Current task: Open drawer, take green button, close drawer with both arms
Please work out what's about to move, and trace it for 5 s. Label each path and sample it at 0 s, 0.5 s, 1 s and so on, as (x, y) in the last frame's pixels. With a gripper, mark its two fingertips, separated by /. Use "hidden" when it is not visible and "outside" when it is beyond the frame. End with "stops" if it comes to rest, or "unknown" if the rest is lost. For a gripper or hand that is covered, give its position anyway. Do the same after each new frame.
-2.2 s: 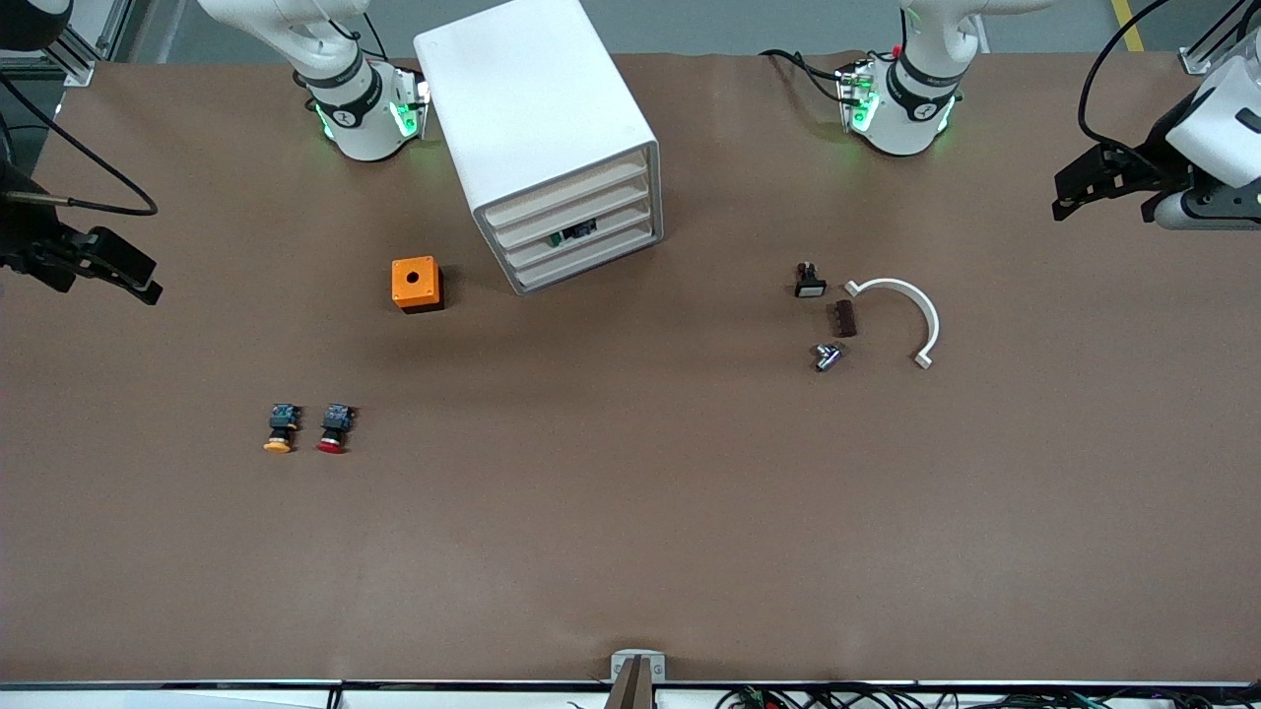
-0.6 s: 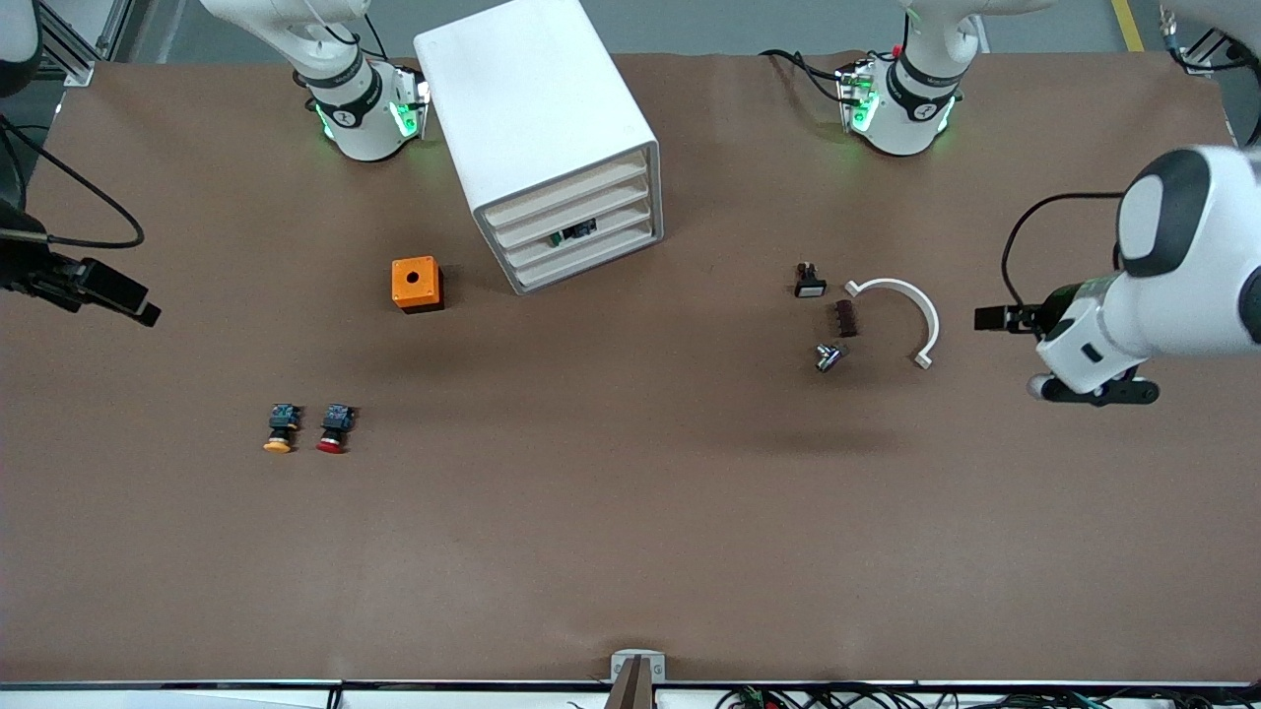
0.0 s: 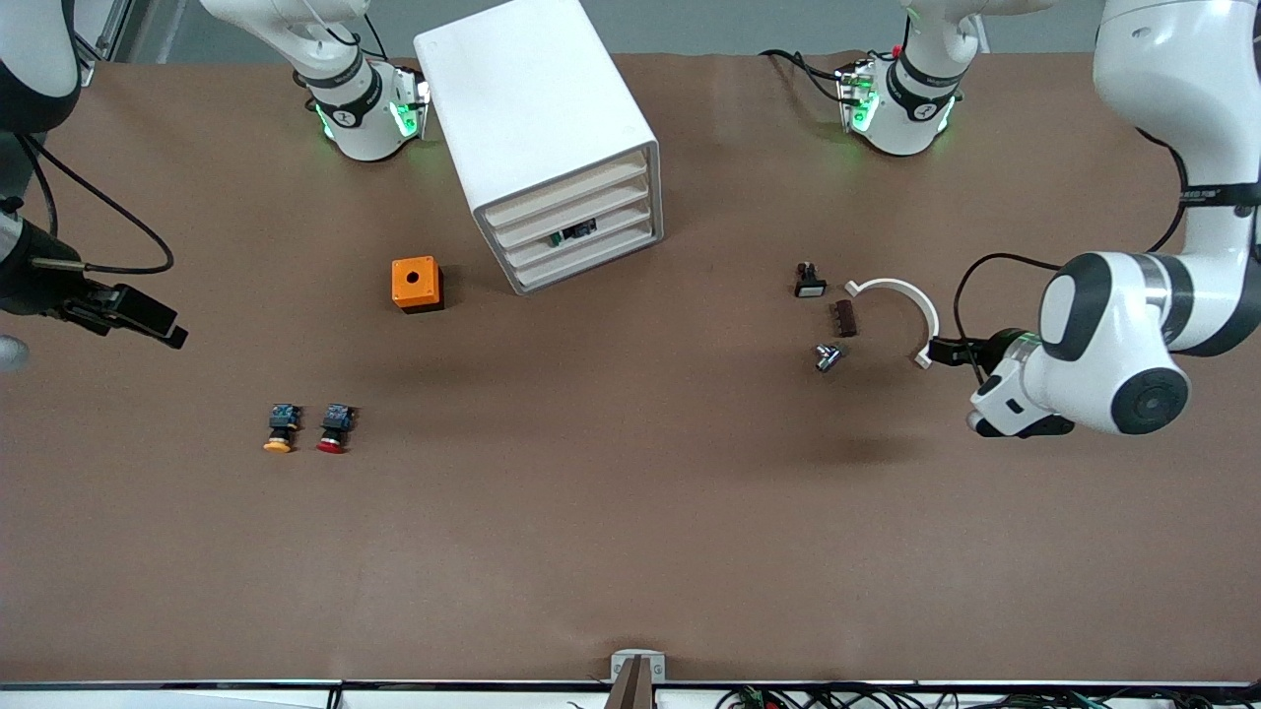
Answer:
robot's left gripper: (936, 341)/(994, 338) (891, 337)/(948, 326) (816, 315)/(863, 279) (749, 312)/(774, 260) (695, 298)/(708, 251) (661, 278)/(665, 238) (646, 268)/(644, 238) (632, 249)/(631, 225) (623, 229)/(622, 211) (618, 211)/(617, 207) (621, 216)/(621, 213)
robot's right gripper: (112, 329)/(180, 341) (146, 327)/(209, 346) (209, 317)/(263, 350) (280, 298)/(323, 343) (342, 292)/(377, 344) (374, 289)/(399, 345) (389, 287)/(409, 346) (424, 284)/(443, 343) (452, 279)/(471, 339) (498, 275)/(520, 332) (527, 271)/(550, 325)

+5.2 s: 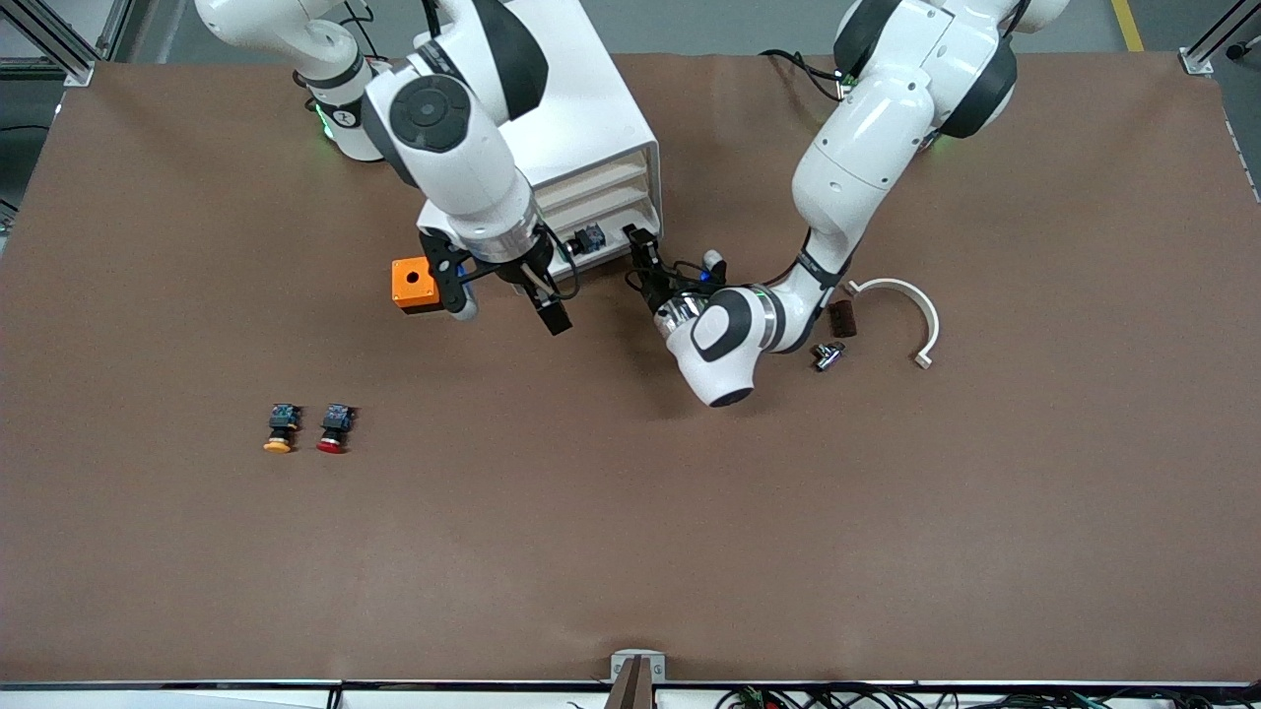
green push button: (583, 240) (588, 259) (593, 277) (597, 291) (597, 291) (597, 291) (597, 291) (601, 291) (595, 293) (547, 325) (491, 359)
white drawer: (556, 193) (563, 206) (570, 219) (575, 228) stops
robot's left gripper: (625, 228)/(625, 224) (644, 268)/(644, 263) (646, 278)/(644, 268) (652, 316)/(660, 278) (659, 337)/(687, 292) (665, 372)/(699, 330) (659, 412)/(696, 373) (657, 426)/(699, 393) (655, 428)/(700, 397) (655, 428)/(701, 398) (633, 406)/(681, 380)
robot's right gripper: (539, 275)/(563, 326) (560, 272)/(585, 319) (575, 283)/(598, 330) (589, 283)/(613, 328) (598, 274)/(625, 315) (591, 267)/(620, 306) (592, 275)/(614, 304) (597, 282)/(611, 299) (594, 284)/(608, 302) (552, 309)/(569, 326) (485, 352)/(507, 365)

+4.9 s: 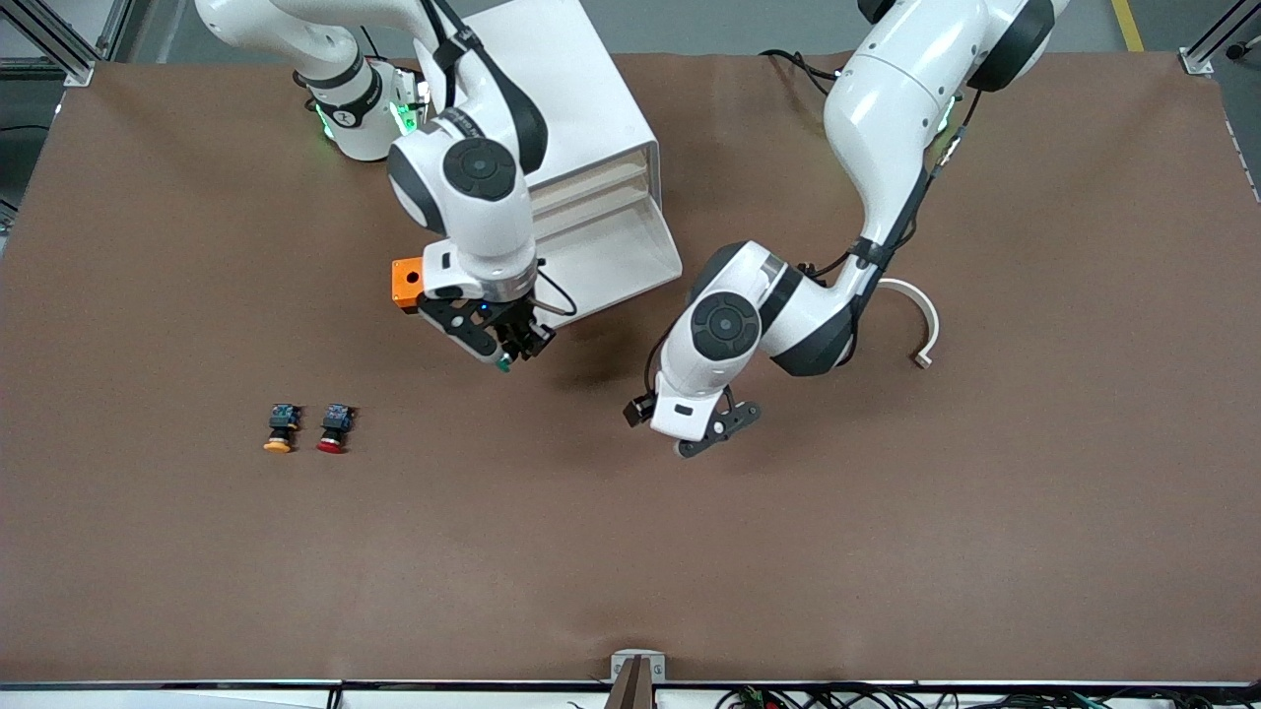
green push button: (510, 349) (436, 387) (390, 418) (371, 436) (372, 442) stops
white drawer: (575, 228) (575, 228) (575, 228) (569, 217) (562, 204) (555, 191) stops
robot's left gripper: (640, 414)/(687, 388) (621, 384)/(669, 361) (602, 352)/(648, 329) (591, 310)/(637, 290) (579, 288)/(623, 266) (568, 274)/(611, 249) (562, 263)/(604, 238) (560, 262)/(604, 239) (564, 284)/(610, 261) (663, 339)/(714, 306) (767, 308)/(831, 281)
robot's right gripper: (502, 341)/(523, 356) (429, 380)/(454, 390) (375, 409)/(402, 415) (358, 433)/(384, 437) (363, 440)/(387, 444) (366, 441)/(388, 445) (356, 441)/(398, 448) (297, 451)/(349, 460) (232, 431)/(291, 439) (179, 368)/(245, 375) (108, 316)/(181, 323)

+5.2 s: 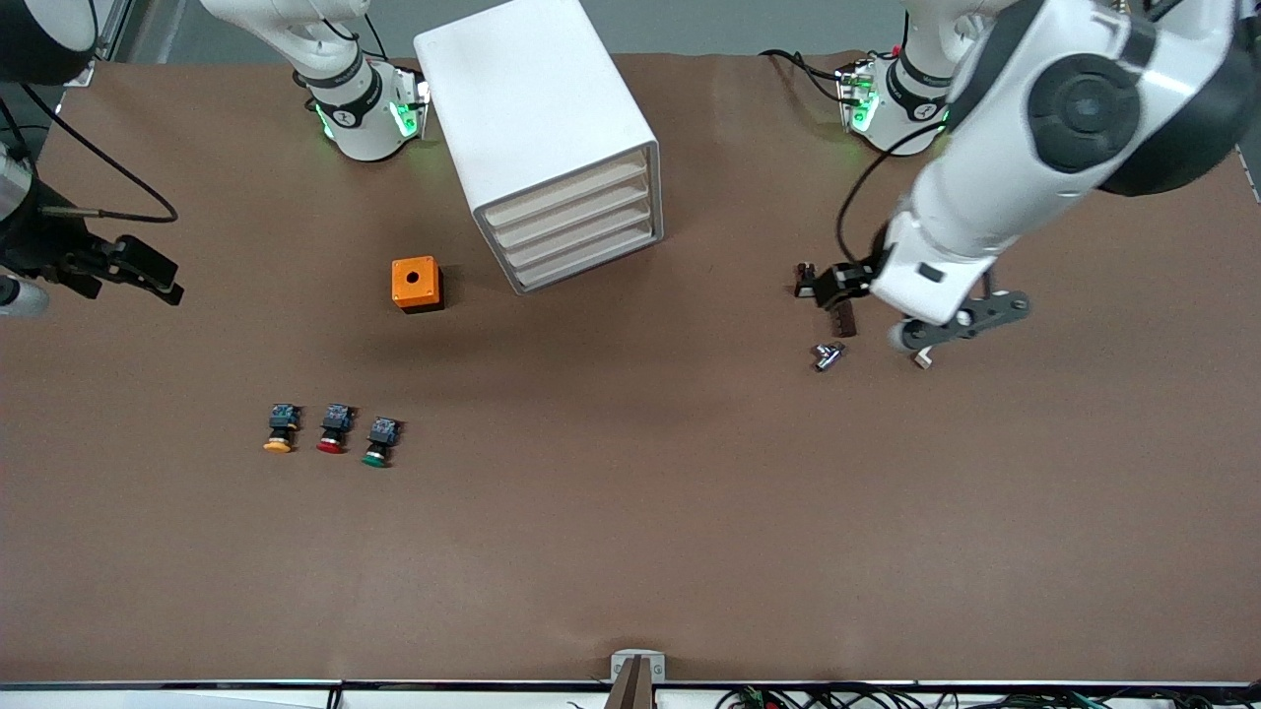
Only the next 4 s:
robot's left gripper: (826, 304)/(895, 284) (942, 277)/(1020, 271) (1049, 229)/(1129, 230) (1055, 228)/(1133, 229) (1066, 230)/(1147, 231) (1081, 236)/(1164, 237) stops
robot's right gripper: (101, 292)/(176, 298) (76, 276)/(155, 282) (65, 271)/(141, 277) (62, 265)/(139, 270) stops

